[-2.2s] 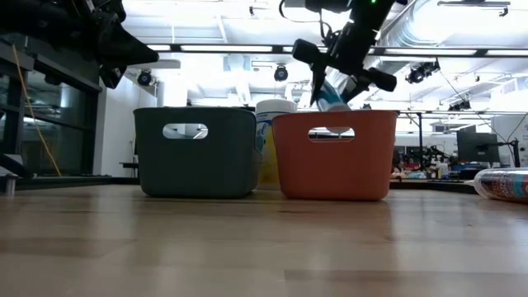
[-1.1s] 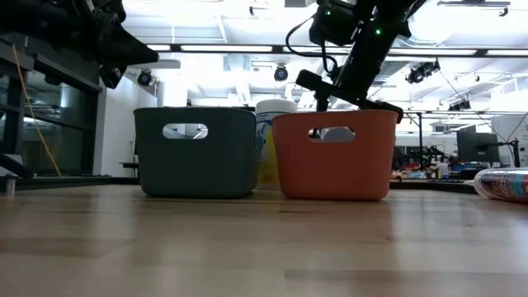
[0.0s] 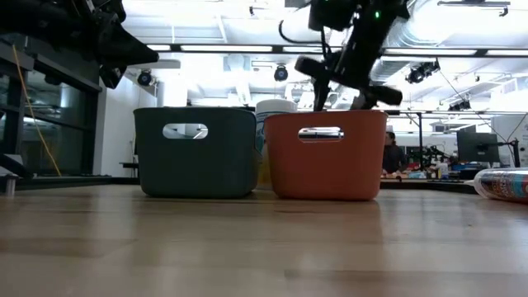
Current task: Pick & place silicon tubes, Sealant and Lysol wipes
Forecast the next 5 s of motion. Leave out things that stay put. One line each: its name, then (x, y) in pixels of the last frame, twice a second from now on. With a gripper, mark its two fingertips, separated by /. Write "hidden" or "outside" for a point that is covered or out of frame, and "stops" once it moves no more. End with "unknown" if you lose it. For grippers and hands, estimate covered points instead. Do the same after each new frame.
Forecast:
robot's right gripper: (317, 121)/(341, 129) (387, 69)/(406, 71) (515, 83)/outside outside outside outside outside outside outside outside outside

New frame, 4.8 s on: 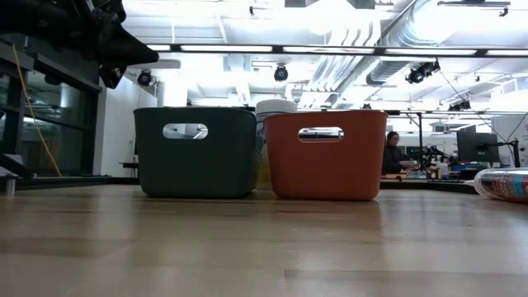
blue and white silicone tube: hidden hidden hidden hidden hidden (522, 187) (521, 187) (520, 186) (518, 186) (517, 183) (512, 172)
red and white sealant tube: (513, 185) (512, 185) (510, 185) (506, 185) (497, 186) (426, 184) (403, 184) stops

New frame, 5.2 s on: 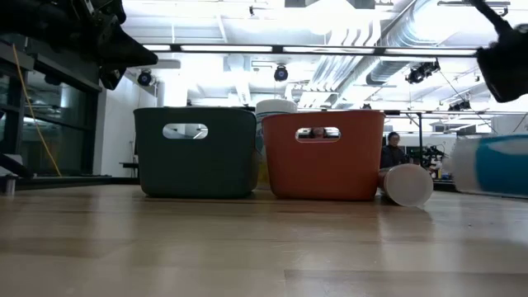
blue and white silicone tube: (510, 166) (445, 106) (381, 46) (344, 32) (327, 48) (323, 74) (326, 100) (327, 121) (328, 130) hidden hidden
robot's right gripper: outside (490, 113)/(499, 151) (343, 24)/(355, 61) (283, 17)/(300, 37) (290, 26)/(306, 40) (310, 74)/(326, 83) (308, 101)/(325, 108) (325, 119)/(344, 124) (319, 127)/(342, 133) (314, 120)/(338, 126) (364, 88)/(384, 91)

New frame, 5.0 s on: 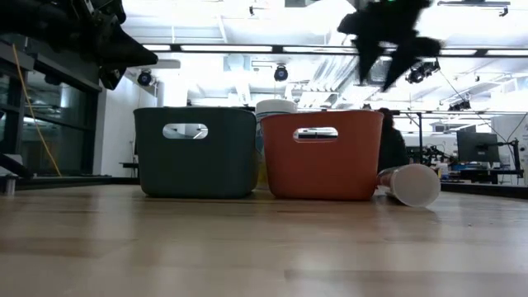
robot's right gripper: (364, 88)/(384, 91) (421, 113)/(443, 122) (423, 150)/(441, 159) (417, 149)/(435, 156) (381, 139)/(402, 151) (380, 138)/(403, 152) (381, 141)/(405, 154) (381, 145)/(404, 156) (385, 151)/(406, 160) (393, 160)/(417, 170) (388, 161)/(414, 172)

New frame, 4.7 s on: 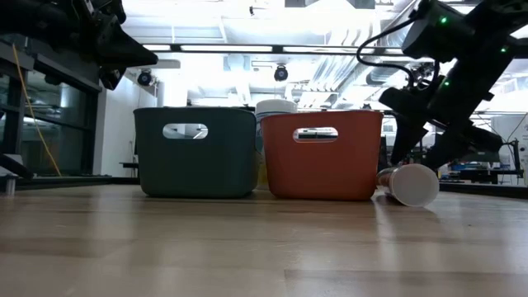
red and white sealant tube: (406, 184) (399, 184) (399, 184) (449, 186) (461, 185) (474, 185) (483, 185) (482, 185) (482, 185) (484, 184) (487, 177)
robot's right gripper: (393, 162)/(418, 172) (384, 165)/(410, 177) (380, 176)/(408, 190) (423, 196)/(456, 205) (452, 200)/(486, 204) (478, 197)/(507, 197) (468, 195)/(489, 194) (469, 195)/(490, 195) (473, 199)/(493, 198) (477, 199)/(491, 198) (492, 194)/(507, 194)

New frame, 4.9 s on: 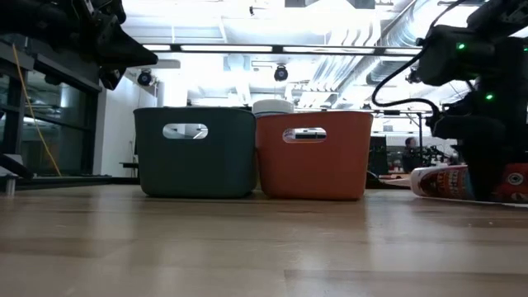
red and white sealant tube: (489, 183) (477, 153) (464, 122) (451, 92) (435, 51) (422, 18) (423, 18) (423, 19) (417, 19) (385, 21) (354, 22)
robot's left gripper: (157, 59)/(157, 59) (157, 59)/(157, 59) (157, 59)/(157, 59) (157, 59)/(157, 59) (157, 59)/(157, 59) (157, 59)/(157, 59) (157, 59)/(157, 59) (159, 61)/(159, 61) (165, 57)/(165, 52) (199, 18)/outside outside
robot's right gripper: (485, 197)/(499, 196) (507, 180)/(520, 182) (481, 155)/(490, 161) (420, 84)/(424, 94) (396, 10)/(398, 24) outside outside outside outside outside outside

